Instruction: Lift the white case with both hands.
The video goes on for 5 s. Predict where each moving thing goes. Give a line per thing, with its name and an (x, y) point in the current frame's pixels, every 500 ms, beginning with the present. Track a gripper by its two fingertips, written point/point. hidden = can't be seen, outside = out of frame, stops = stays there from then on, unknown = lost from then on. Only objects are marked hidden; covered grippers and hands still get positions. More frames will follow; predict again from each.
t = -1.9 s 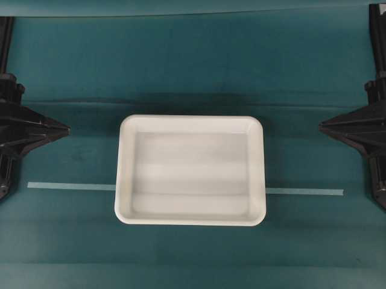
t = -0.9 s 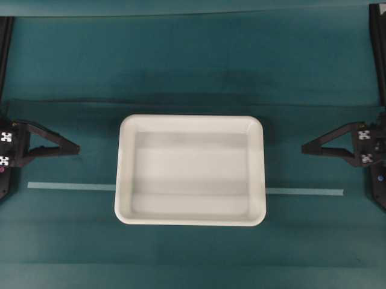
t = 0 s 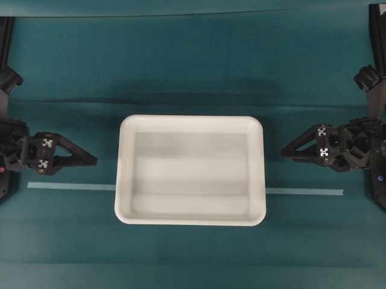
white rectangular case: (191, 170) (191, 170) (191, 170) (191, 170) (191, 170) (191, 170) (197, 167) (203, 164) (204, 157) (202, 148) (204, 136)
robot's left gripper: (95, 161)/(105, 165) (104, 169)/(115, 175) (113, 165)/(126, 171) (124, 165)/(139, 171) (125, 165)/(138, 171) (131, 168)/(133, 169) (133, 169)/(136, 170) (135, 166)/(138, 166) (132, 157)/(134, 157) (119, 144)/(121, 144) (115, 129)/(117, 128)
robot's right gripper: (277, 152)/(292, 157) (269, 158)/(283, 163) (260, 160)/(275, 164) (249, 159)/(265, 164) (248, 161)/(262, 166) (255, 167)/(258, 168) (258, 167)/(262, 168) (275, 158)/(278, 159) (279, 151)/(282, 153) (288, 142)/(291, 145) (298, 130)/(300, 134)

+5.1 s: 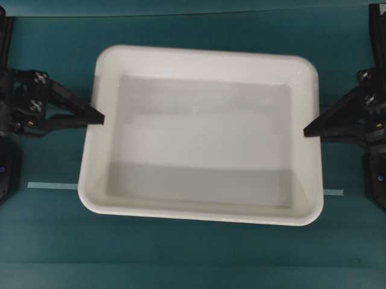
white rectangular case: (204, 134) (207, 119) (210, 114) (211, 114) (211, 122) (207, 143) (199, 159) (194, 167) (192, 171) stops
robot's left gripper: (114, 125)/(115, 124) (104, 102)/(105, 100) (106, 104)/(107, 102) (107, 107)/(107, 106) (109, 111)/(110, 109) (124, 143)/(127, 142) (129, 155)/(131, 155) (123, 163)/(125, 163) (121, 168)/(124, 168) (125, 168)/(128, 169) (125, 168)/(128, 169)
robot's right gripper: (300, 127)/(302, 131) (320, 106)/(321, 111) (321, 107)/(321, 113) (325, 104)/(325, 109) (322, 105)/(322, 111) (290, 137)/(292, 140) (272, 155)/(276, 157) (263, 165)/(267, 166) (258, 171)/(262, 172) (258, 173)/(263, 174) (256, 171)/(260, 171)

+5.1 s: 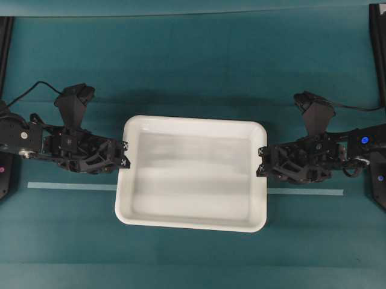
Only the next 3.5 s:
robot's left gripper: (125, 169)/(128, 169) (118, 170)/(135, 171) (114, 168)/(141, 169) (110, 153)/(130, 162) (105, 135)/(114, 157) (97, 119)/(96, 155) (75, 103)/(69, 149) (72, 102)/(62, 150)
robot's right gripper: (256, 170)/(260, 171) (246, 168)/(267, 171) (247, 168)/(274, 170) (256, 154)/(275, 141) (280, 146)/(287, 119) (322, 139)/(319, 99) (345, 135)/(339, 88) (353, 132)/(346, 84)

